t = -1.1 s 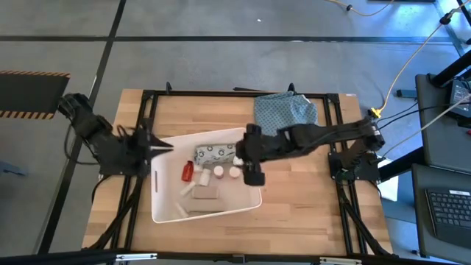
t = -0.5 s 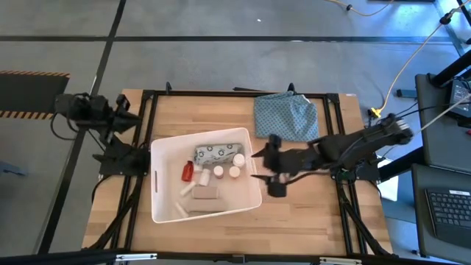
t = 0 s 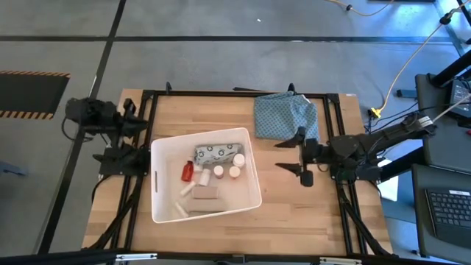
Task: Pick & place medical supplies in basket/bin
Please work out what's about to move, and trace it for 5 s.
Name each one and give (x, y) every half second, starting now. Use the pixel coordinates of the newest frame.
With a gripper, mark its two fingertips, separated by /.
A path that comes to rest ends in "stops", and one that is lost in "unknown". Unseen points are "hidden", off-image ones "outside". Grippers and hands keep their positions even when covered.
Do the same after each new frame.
robot's left gripper: (151, 123)/(151, 125) (150, 117)/(150, 119) (151, 101)/(152, 103) (136, 91)/(137, 92) (113, 78)/(115, 79) (87, 84)/(89, 83) (34, 104)/(37, 102) (121, 93)/(123, 94) (139, 94)/(141, 94) (161, 101)/(162, 102) (175, 113)/(175, 113)
robot's right gripper: (275, 164)/(274, 146) (277, 161)/(276, 144) (276, 163)/(276, 147) (277, 164)/(276, 148) (277, 164)/(276, 148) (277, 164)/(276, 148) (277, 166)/(276, 150) (277, 167)/(275, 150) (277, 167)/(275, 151) (274, 160)/(274, 145) (277, 136)/(282, 124)

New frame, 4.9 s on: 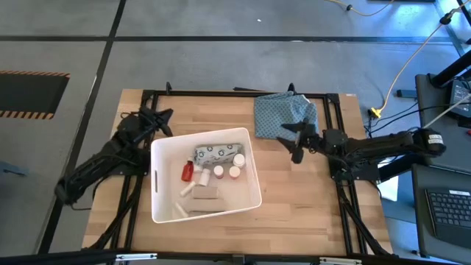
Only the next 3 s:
robot's left gripper: (172, 109)/(173, 110) (182, 122)/(183, 124) stops
robot's right gripper: (276, 138)/(280, 126) (281, 136)/(286, 125) (285, 135)/(291, 124) (293, 135)/(298, 123) (297, 135)/(301, 124) stops

